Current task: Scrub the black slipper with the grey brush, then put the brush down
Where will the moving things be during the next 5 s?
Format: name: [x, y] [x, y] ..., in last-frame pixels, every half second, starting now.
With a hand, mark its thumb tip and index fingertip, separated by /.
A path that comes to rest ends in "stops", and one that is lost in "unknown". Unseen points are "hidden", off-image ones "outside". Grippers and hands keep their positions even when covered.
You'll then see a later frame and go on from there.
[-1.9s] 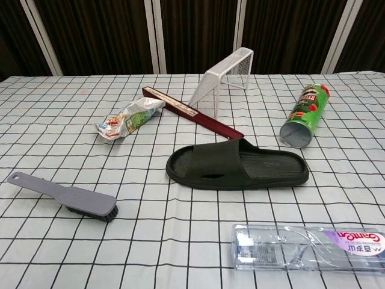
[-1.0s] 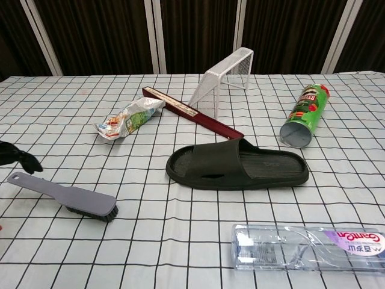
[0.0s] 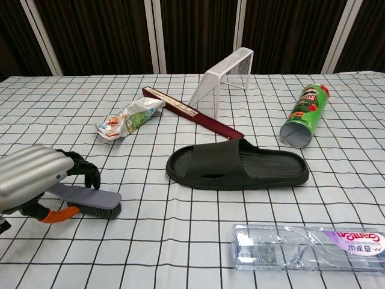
grey brush: [73, 196] [75, 196] [74, 196] [75, 197] [72, 191] [77, 161] [104, 124] [131, 109] [150, 112] [168, 121] [170, 126]
left robot hand: [79, 210]/[97, 188] [83, 211]/[99, 192] [84, 211]/[100, 192] [84, 215]/[99, 196] [86, 205]/[99, 186] [94, 174]/[104, 154] [118, 135]/[125, 117] [144, 118]/[150, 102] [165, 119]/[169, 105] [182, 126]/[187, 113] [185, 131]/[190, 118]
right robot hand: outside outside outside outside outside outside [346, 197]/[303, 150] [316, 190]/[274, 158] [296, 192]/[252, 178] [286, 203]/[247, 196] [282, 205]/[239, 187]

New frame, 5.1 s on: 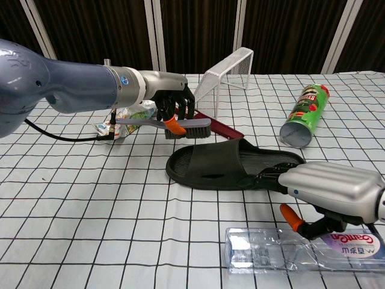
grey brush: [170, 126] [176, 126] [190, 130] [211, 132] [204, 138] [182, 147] [208, 140] [200, 147] [176, 145] [154, 135] [108, 147]
black slipper: [236, 166] [235, 165] [237, 167] [240, 170] [241, 171] [240, 170] [253, 180] [254, 181] [253, 183] [266, 178] [269, 176]
clear plastic bottle: [306, 250] [306, 247] [306, 249] [306, 249] [306, 251] [306, 252] [306, 252] [306, 252] [307, 254] [311, 259] [310, 255]
left robot hand: [185, 132]/[189, 119] [192, 131]/[196, 118] [207, 135]/[210, 122] [227, 136]/[229, 122] [221, 141]/[224, 128] [196, 148]/[202, 134] [224, 141]/[227, 126] [217, 148]/[221, 134] [193, 148]/[199, 133] [171, 137]/[178, 123] [125, 151]/[136, 134]
right robot hand: [282, 205]/[237, 184] [271, 200]/[230, 178] [264, 200]/[225, 178] [262, 201]/[222, 179] [260, 203]/[220, 180] [259, 204]/[219, 181] [262, 203]/[219, 183] [262, 204]/[219, 183] [263, 206]/[220, 183] [288, 208]/[245, 179] [340, 186]/[292, 147]

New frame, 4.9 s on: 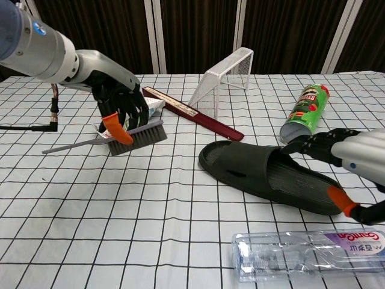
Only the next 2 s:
grey brush: [115, 140] [85, 171] [85, 181] [91, 176] [91, 176]
left robot hand: [132, 143]/[143, 126] [101, 179]/[115, 162] [101, 193]/[120, 168] [103, 194]/[144, 137] outside
right robot hand: [329, 188]/[281, 151] [376, 178]/[328, 131] [384, 170]/[343, 122] [384, 167]/[353, 119] outside

